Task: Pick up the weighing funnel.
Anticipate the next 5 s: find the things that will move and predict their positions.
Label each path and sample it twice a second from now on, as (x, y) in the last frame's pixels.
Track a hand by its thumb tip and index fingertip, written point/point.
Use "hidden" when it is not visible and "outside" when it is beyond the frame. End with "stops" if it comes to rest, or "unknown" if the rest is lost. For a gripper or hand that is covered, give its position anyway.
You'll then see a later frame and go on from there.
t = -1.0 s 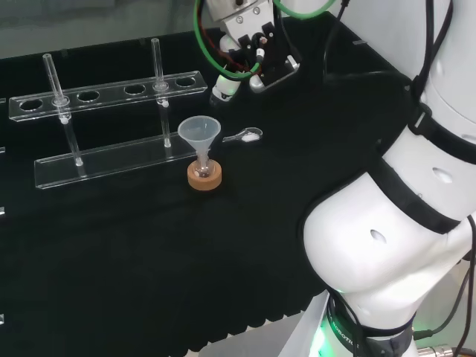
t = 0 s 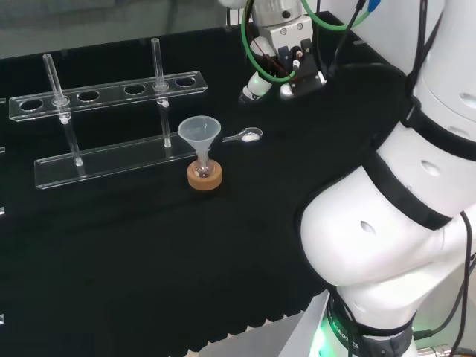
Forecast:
black and white robot hand: (243, 100)/(271, 86) (244, 113)/(269, 98) (244, 126)/(267, 110) (245, 139)/(266, 121) (248, 141)/(265, 123) (249, 142)/(264, 127) (250, 143)/(263, 128) (251, 144)/(261, 129) (254, 144)/(261, 129) (254, 143)/(260, 129) (249, 143)/(256, 128)

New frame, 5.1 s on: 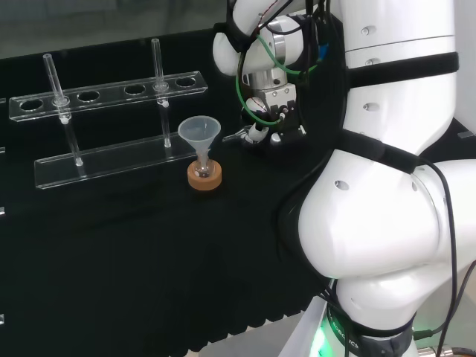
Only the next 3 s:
clear glass weighing funnel with white powder: (243, 134) (242, 134) (243, 133) (243, 133) (245, 132) (251, 124) (254, 115)
black and white robot hand: (248, 143)/(255, 128) (248, 143)/(254, 128) (251, 143)/(256, 128) (252, 142)/(257, 128) (256, 141)/(259, 127) (267, 131)/(267, 118) (269, 123)/(270, 110)

